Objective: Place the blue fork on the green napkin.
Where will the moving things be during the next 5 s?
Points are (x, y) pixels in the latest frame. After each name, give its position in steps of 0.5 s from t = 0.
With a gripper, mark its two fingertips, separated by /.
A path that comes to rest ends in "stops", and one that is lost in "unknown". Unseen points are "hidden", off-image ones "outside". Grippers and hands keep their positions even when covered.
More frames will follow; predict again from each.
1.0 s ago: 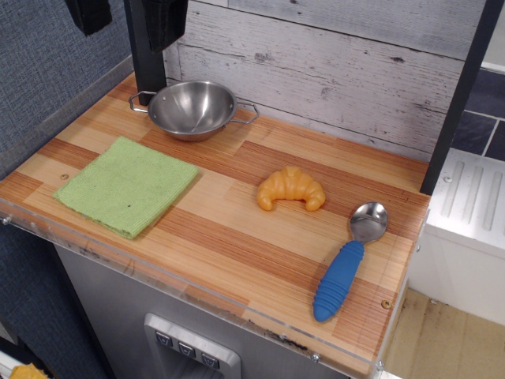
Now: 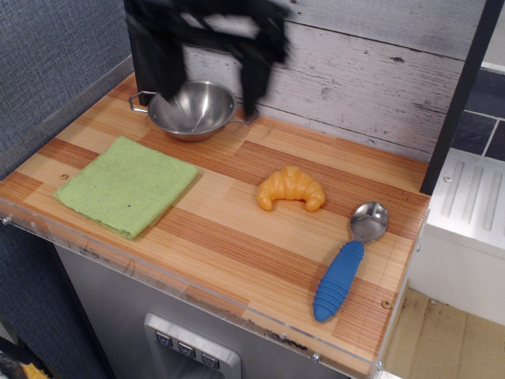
blue-handled spoon: (350, 261) (350, 261) (350, 261) (347, 260) (333, 257) (259, 143) (129, 134) (107, 157) (107, 189) (110, 191) (110, 191)
black robot gripper: (168, 99)/(249, 118) (254, 208)/(323, 240) (279, 281)/(344, 311) (298, 288)/(349, 311) (305, 279)/(338, 294) (223, 164)/(251, 175) (96, 154)/(123, 163) (77, 173)/(103, 183) (77, 200)/(104, 209) (94, 168)/(140, 185) (126, 118)/(185, 139)

